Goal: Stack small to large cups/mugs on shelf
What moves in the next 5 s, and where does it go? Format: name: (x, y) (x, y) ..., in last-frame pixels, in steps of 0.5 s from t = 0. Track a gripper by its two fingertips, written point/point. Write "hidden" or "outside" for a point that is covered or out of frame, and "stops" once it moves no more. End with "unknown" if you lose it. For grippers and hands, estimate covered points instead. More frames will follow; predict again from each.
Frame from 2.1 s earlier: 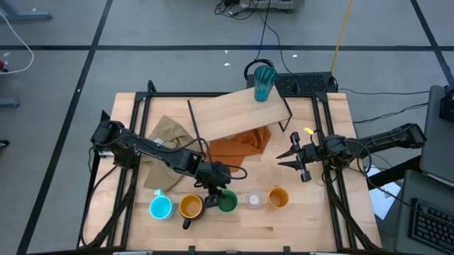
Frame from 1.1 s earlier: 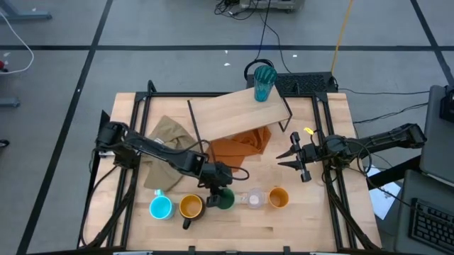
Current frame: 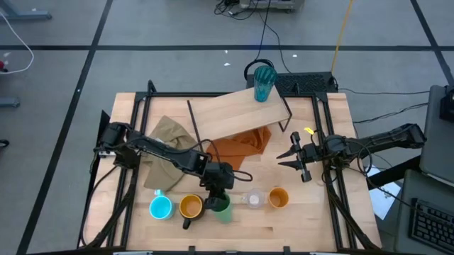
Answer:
green plastic cup: (222, 208) (223, 194) (224, 181) (226, 175) (233, 161) (234, 164) (231, 174) (229, 167) (226, 134) (224, 101) (221, 82)
robot's left gripper: (227, 198)/(227, 199) (229, 178)/(229, 178) (227, 170)/(227, 170) (231, 161)/(231, 161) (234, 146)/(234, 146) (236, 153)/(236, 153) (236, 170)/(236, 170) (236, 167)/(236, 167) (236, 144)/(236, 144) (229, 92)/(229, 92) (220, 69)/(220, 69)

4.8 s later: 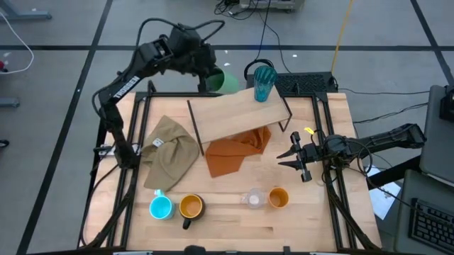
green plastic cup: (222, 81) (219, 83) (217, 85) (217, 90) (217, 95) (217, 99) (217, 100) (217, 104) (219, 119) (220, 135) (221, 141)
robot's left gripper: (221, 71)/(221, 71) (218, 68)/(218, 68) (217, 73)/(217, 73) (217, 83)/(217, 83) (220, 85)/(220, 85) (219, 91)/(219, 91) (218, 90)/(218, 91) (218, 92)/(218, 92) (221, 109)/(221, 109) (225, 127)/(225, 127) (225, 131)/(225, 131)
robot's right gripper: (278, 162)/(277, 158) (278, 162)/(277, 158) (278, 162)/(277, 158) (278, 163)/(276, 158) (278, 163)/(276, 158) (278, 163)/(276, 158) (278, 163)/(277, 158) (278, 163)/(277, 158) (274, 154)/(274, 140) (256, 149)/(257, 130) (243, 153)/(243, 134)

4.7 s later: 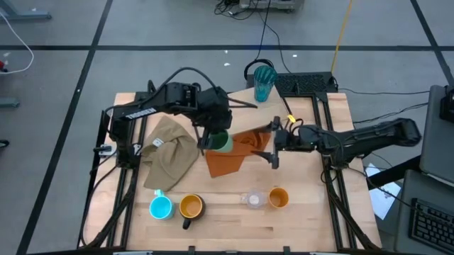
robot's right gripper: (250, 150)/(252, 131) (237, 153)/(237, 134) (235, 152)/(235, 133) (235, 150)/(236, 132) (235, 150)/(235, 132) (234, 153)/(233, 135) (223, 154)/(222, 136) stops

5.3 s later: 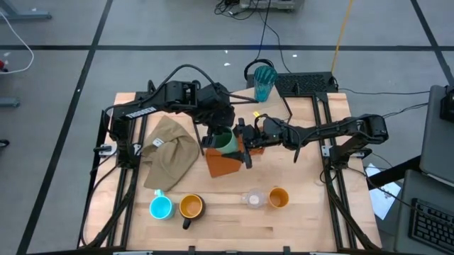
green plastic cup: (226, 141) (225, 140) (223, 140) (224, 137) (227, 133) (230, 114) (233, 98) (236, 91) stops
robot's left gripper: (231, 126)/(229, 131) (230, 117)/(228, 131) (213, 92)/(214, 108) (159, 97)/(164, 113) (137, 98)/(142, 112) (155, 125)/(159, 137) (163, 135)/(167, 146) stops
robot's right gripper: (222, 154)/(220, 139) (222, 153)/(220, 138) (222, 152)/(221, 137) (222, 149)/(221, 134) (224, 149)/(222, 134) (225, 124)/(229, 110) (226, 102)/(236, 92) (228, 98)/(239, 89) stops

